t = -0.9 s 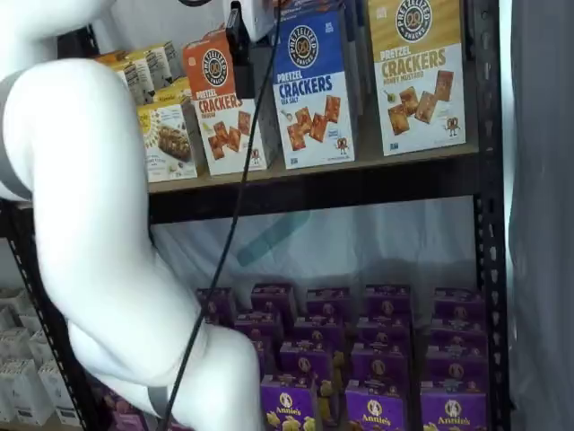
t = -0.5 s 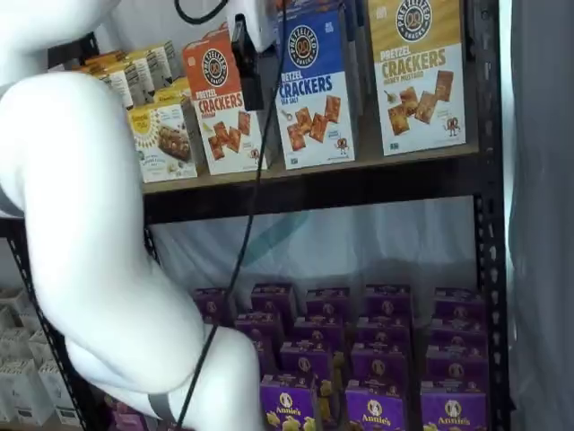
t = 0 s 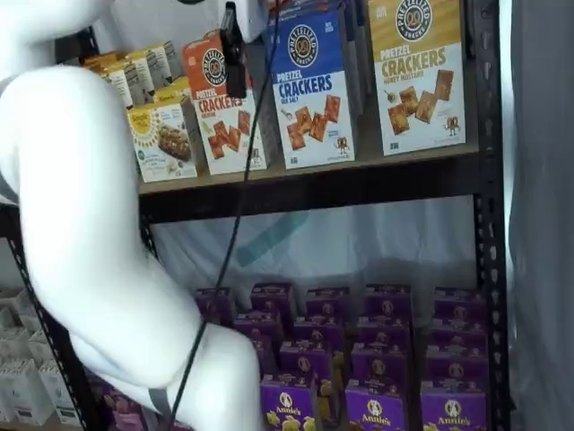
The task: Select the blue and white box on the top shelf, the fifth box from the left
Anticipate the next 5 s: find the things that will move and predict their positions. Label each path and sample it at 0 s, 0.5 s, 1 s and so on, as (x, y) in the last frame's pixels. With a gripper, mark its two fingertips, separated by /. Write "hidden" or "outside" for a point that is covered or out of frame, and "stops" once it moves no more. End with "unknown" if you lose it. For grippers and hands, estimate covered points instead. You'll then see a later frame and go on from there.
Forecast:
robot gripper: (236, 97)/(248, 92) (230, 72)/(246, 68) (234, 51)/(250, 49) (251, 37)/(264, 36) (264, 41)/(275, 39) (277, 45)/(287, 43) (291, 49)/(299, 47) (292, 57)/(300, 54) (293, 64)/(301, 59) (296, 67)/(302, 64) (295, 68)/(301, 64)

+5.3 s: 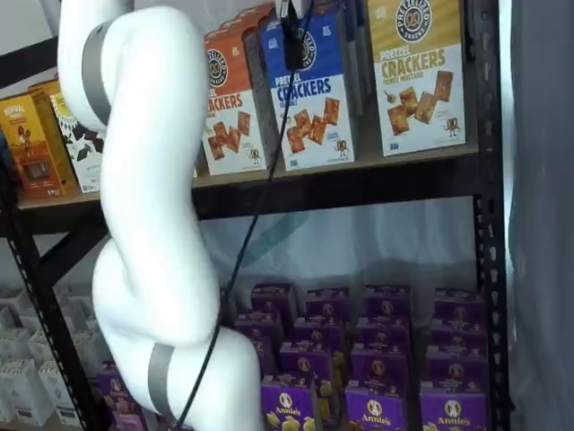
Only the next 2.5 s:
blue and white cracker box: (310, 90) (307, 92) (304, 91) (302, 91) (300, 95) (300, 107)
robot gripper: (294, 68)/(300, 65) (290, 69)/(297, 66) (287, 67)/(295, 64) (285, 66)/(293, 63) (282, 69)/(291, 66) (279, 81)/(288, 78)

